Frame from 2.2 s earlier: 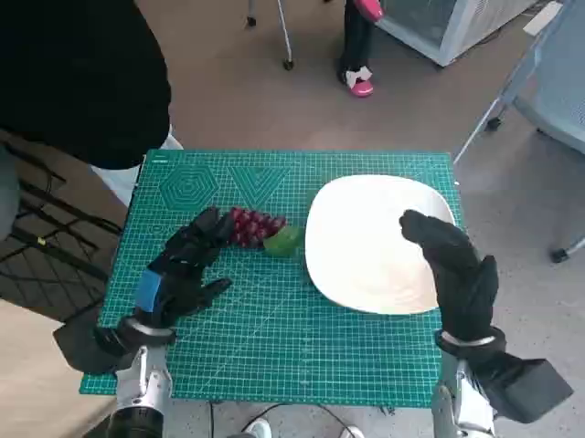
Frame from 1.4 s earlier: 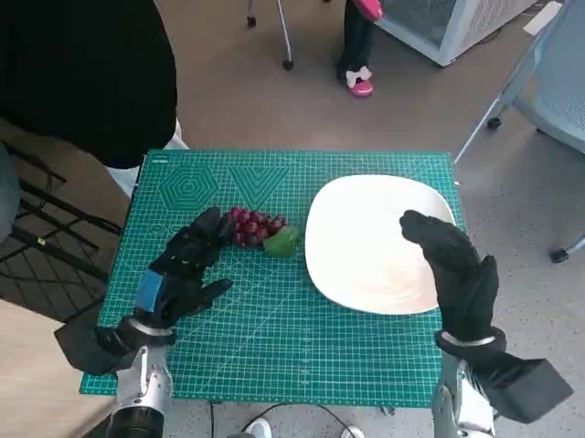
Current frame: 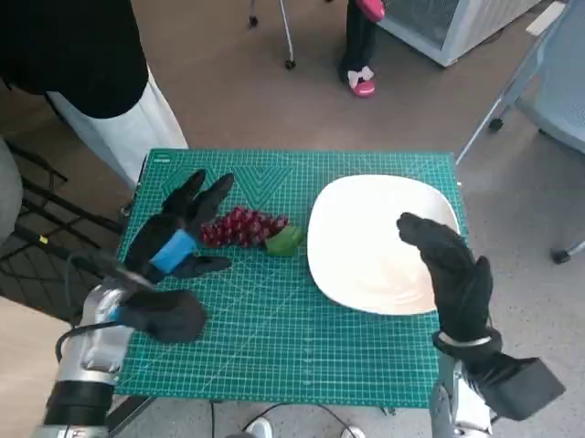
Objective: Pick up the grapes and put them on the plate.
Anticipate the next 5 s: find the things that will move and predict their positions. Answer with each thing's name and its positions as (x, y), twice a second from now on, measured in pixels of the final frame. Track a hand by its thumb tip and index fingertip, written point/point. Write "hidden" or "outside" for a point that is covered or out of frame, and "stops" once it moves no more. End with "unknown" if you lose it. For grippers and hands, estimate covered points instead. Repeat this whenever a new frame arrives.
left black-gloved robot hand: (229, 263)/(230, 176) (243, 251)/(259, 165) (257, 250)/(275, 174) (258, 250)/(271, 185) (259, 251)/(267, 197) (259, 251)/(267, 200) (259, 250)/(269, 201) (259, 249)/(269, 203) (261, 247)/(271, 208) (261, 245)/(272, 214) (261, 245)/(271, 216)
right black-gloved robot hand: (483, 259)/(404, 217) (481, 255)/(403, 214) (484, 257)/(405, 215) (485, 257)/(405, 215) (486, 257)/(406, 214) (490, 259)/(408, 214) (491, 258)/(409, 213) (491, 261)/(409, 215) (491, 262)/(410, 217) (494, 261)/(413, 216) (499, 259)/(416, 214)

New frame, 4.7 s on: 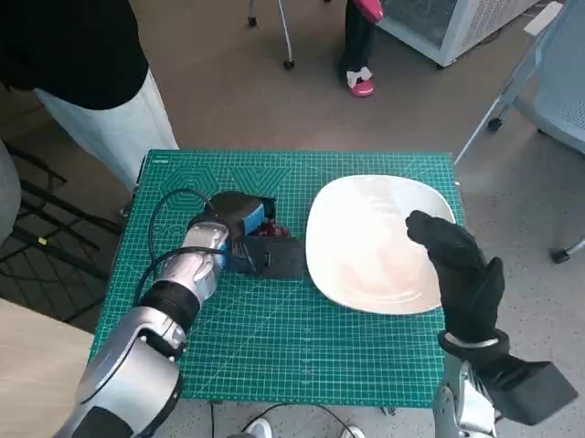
bunch of red grapes with green leaf: (257, 235) (257, 235) (258, 233) (263, 227) (267, 205) (265, 197) (293, 205) (321, 213) (360, 219) (399, 224) (397, 230)
left black-gloved robot hand: (261, 245)/(271, 215) (261, 245)/(271, 216) (263, 243)/(273, 215) (269, 235)/(278, 211) (272, 209)/(287, 182) (269, 196)/(284, 166) (297, 203)/(314, 174) (324, 209)/(343, 183) (365, 215)/(383, 190) (405, 221)/(424, 197) (405, 225)/(424, 201)
right black-gloved robot hand: (496, 260)/(414, 214) (501, 258)/(418, 214) (501, 258)/(418, 213) (498, 255)/(416, 212) (498, 253)/(416, 210) (496, 251)/(415, 209) (498, 255)/(416, 211) (500, 259)/(417, 213) (512, 271)/(429, 219) (524, 284)/(441, 226) (525, 289)/(445, 230)

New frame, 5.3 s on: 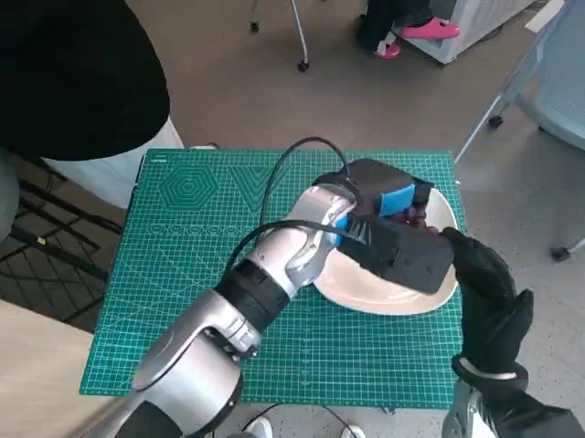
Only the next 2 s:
bunch of red grapes with green leaf: (396, 233) (379, 241) stops
left black-gloved robot hand: (405, 228)/(423, 203) (407, 234)/(431, 189) (390, 224)/(408, 160) (343, 217)/(351, 147) (291, 219)/(295, 160)
right black-gloved robot hand: (526, 292)/(448, 232) (524, 288)/(443, 231) (515, 284)/(435, 228) (508, 275)/(428, 222) (508, 267)/(427, 216)

